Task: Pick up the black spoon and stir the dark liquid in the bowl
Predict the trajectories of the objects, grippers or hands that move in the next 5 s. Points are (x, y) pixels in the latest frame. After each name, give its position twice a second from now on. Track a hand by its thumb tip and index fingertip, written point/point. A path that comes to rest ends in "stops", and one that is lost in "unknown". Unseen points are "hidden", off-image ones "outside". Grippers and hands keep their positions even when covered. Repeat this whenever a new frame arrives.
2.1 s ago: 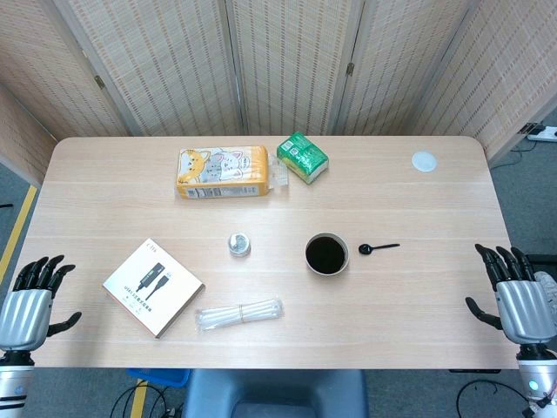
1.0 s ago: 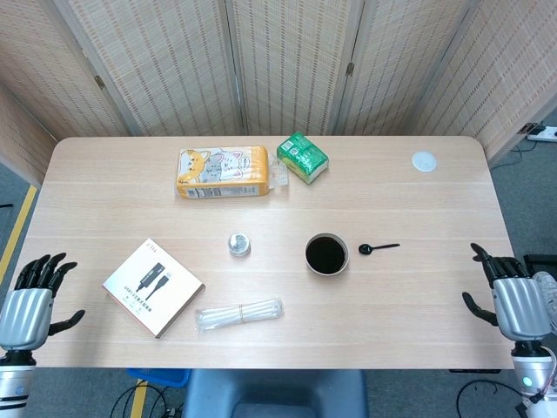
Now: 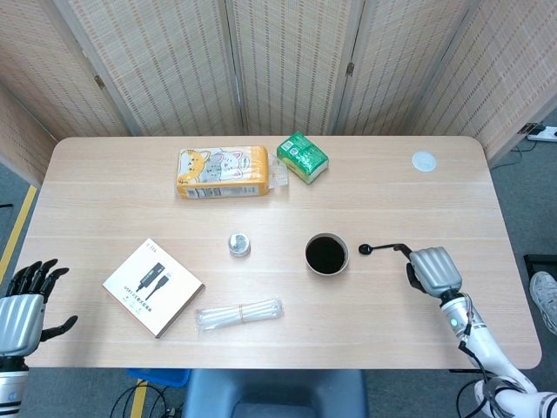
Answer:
black plastic spoon: (377, 248) (377, 248) (377, 248) (377, 248) (374, 249) (370, 250) (369, 254) (370, 256) (374, 267) (379, 276) (379, 276)
right robot hand: (409, 264)/(394, 247) (392, 260)/(379, 247) (382, 258)/(370, 246) (372, 258)/(362, 246) (371, 262)/(359, 252) (380, 271)/(369, 259) (386, 273)/(374, 261) (391, 278)/(379, 265) (398, 277)/(386, 265) (397, 273)/(385, 256) (387, 283)/(376, 251)

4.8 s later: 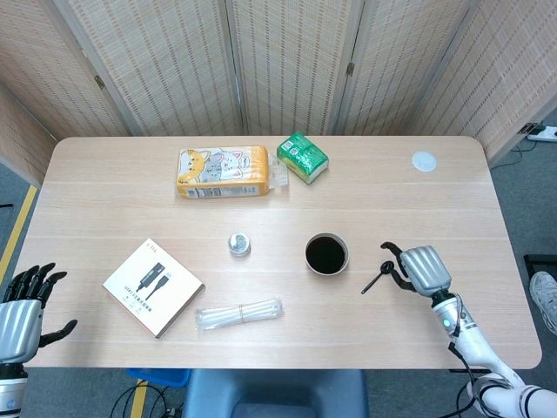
black plastic spoon: (379, 276) (379, 276) (379, 276) (379, 276) (379, 276) (379, 276) (382, 278) (383, 277) (384, 276) (383, 270) (363, 259)
right robot hand: (393, 271)/(381, 246) (383, 290)/(371, 256) (380, 288)/(366, 263) (374, 290)/(360, 272) (372, 290)/(359, 273) (370, 290)/(358, 274) (369, 289)/(358, 275) (368, 287)/(359, 275) (369, 286)/(362, 274) (370, 278)/(364, 266) (351, 264)/(347, 254)

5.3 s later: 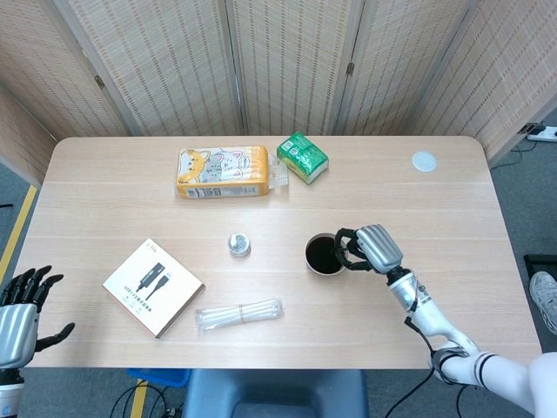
black plastic spoon: (352, 252) (330, 248) (318, 250) (320, 251) (330, 248) (326, 256) (324, 255) (322, 252) (330, 254) (327, 251) (331, 258)
right robot hand: (339, 256)/(337, 246) (317, 247)/(316, 239) (304, 249)/(304, 242) (306, 251)/(306, 244) (316, 249)/(316, 240) (313, 257)/(313, 248) (311, 256)/(310, 248) (309, 252)/(308, 244) (317, 255)/(316, 247) (312, 251)/(313, 243) (318, 259)/(317, 250)

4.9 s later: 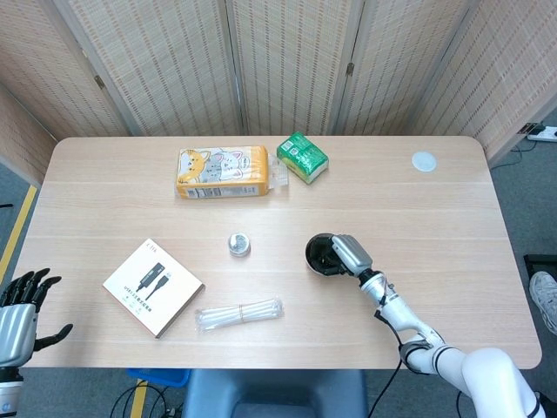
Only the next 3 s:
black plastic spoon: (327, 259) (327, 254) (317, 253) (327, 257) (317, 251) (322, 261) (332, 256)
right robot hand: (314, 261)/(313, 253) (314, 255)/(313, 247) (303, 254)/(302, 247) (314, 260)/(313, 251) (304, 252)/(303, 245) (310, 264)/(308, 256) (319, 259)/(318, 250)

